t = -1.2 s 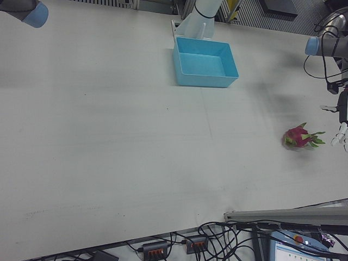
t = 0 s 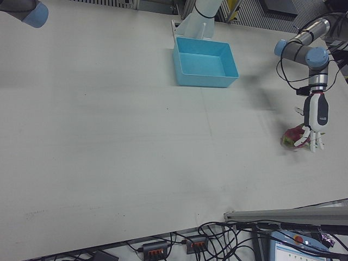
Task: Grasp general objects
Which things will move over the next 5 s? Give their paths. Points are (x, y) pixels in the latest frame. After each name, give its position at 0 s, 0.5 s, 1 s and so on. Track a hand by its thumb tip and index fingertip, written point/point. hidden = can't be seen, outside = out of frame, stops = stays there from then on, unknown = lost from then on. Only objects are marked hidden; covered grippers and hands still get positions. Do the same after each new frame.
pink dragon fruit: (297, 136) (296, 136) (296, 136) (298, 136) (298, 136) (297, 135) (292, 127) (288, 119) (283, 111) (262, 95) (242, 79)
five-fingered robot hand: (295, 109)/(295, 145) (294, 111)/(295, 148) (293, 114)/(293, 150) (291, 115)/(290, 150) (290, 115)/(289, 147) (288, 115)/(287, 144) (283, 109)/(284, 136) (278, 103)/(280, 127) (272, 97)/(277, 119) (253, 81)/(251, 97) (233, 65)/(225, 76)

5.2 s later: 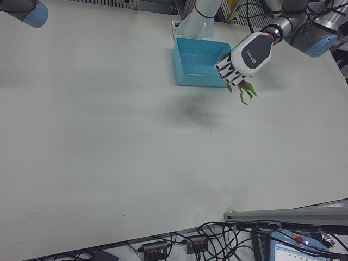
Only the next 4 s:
pink dragon fruit: (235, 73) (225, 62) (214, 52) (206, 55) (197, 59) (200, 54) stops
five-fingered robot hand: (226, 60)/(216, 68) (215, 47)/(204, 51) (205, 36)/(192, 37) (201, 40)/(187, 45) (197, 44)/(182, 53) (213, 52)/(198, 64) (250, 74)/(245, 92) (287, 95)/(291, 121) (325, 117)/(337, 150)

